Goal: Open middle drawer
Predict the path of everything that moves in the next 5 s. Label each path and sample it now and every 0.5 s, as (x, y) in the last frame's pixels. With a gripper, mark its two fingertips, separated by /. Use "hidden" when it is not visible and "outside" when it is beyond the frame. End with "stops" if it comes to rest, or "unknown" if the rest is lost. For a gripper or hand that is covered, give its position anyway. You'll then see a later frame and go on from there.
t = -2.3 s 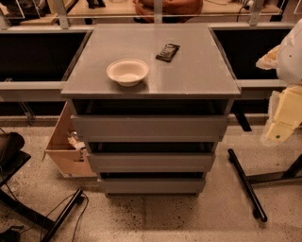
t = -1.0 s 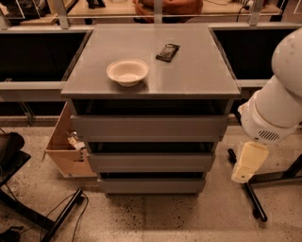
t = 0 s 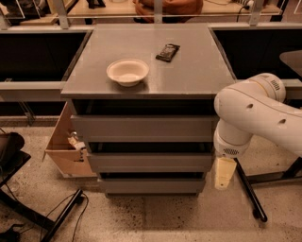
gray drawer: (151, 157) (151, 157) (151, 157) (151, 157) (151, 157) (151, 157) (151, 159) (151, 166) (150, 169) (152, 171) (152, 173)
robot gripper: (220, 188)/(219, 135) (211, 194)/(210, 147) (203, 197)/(202, 153) (196, 196)/(195, 155) (191, 193)/(191, 154) (186, 186)/(187, 150) (187, 182)/(188, 154) (191, 182)/(192, 168) (198, 182)/(199, 174) (201, 185)/(201, 177) (203, 190)/(204, 181)

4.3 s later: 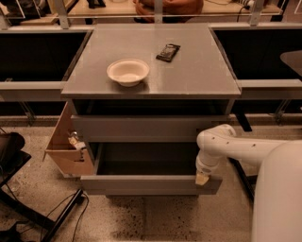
gray drawer: (151, 170) (152, 172) (152, 173) (151, 173) (151, 173) (151, 173) (151, 173) (151, 174) (152, 174) (151, 180) (151, 184)
robot gripper: (200, 184)/(200, 175) (202, 188)/(203, 179) (203, 189)/(204, 181) (203, 189)/(204, 181) (203, 189)/(204, 181) (202, 191)/(203, 178) (201, 198)/(203, 169) (202, 206)/(204, 168) (205, 218)/(208, 181) (209, 211)/(209, 196) (210, 212)/(210, 201)

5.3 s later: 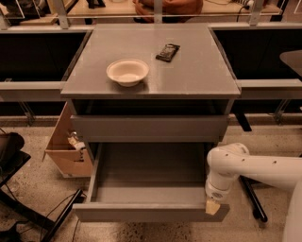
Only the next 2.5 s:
gray drawer: (151, 185) (151, 189) (151, 194) (151, 197) stops
robot gripper: (210, 214)/(210, 202) (219, 224)/(219, 210) (227, 235)/(227, 219) (233, 240)/(232, 225) outside outside

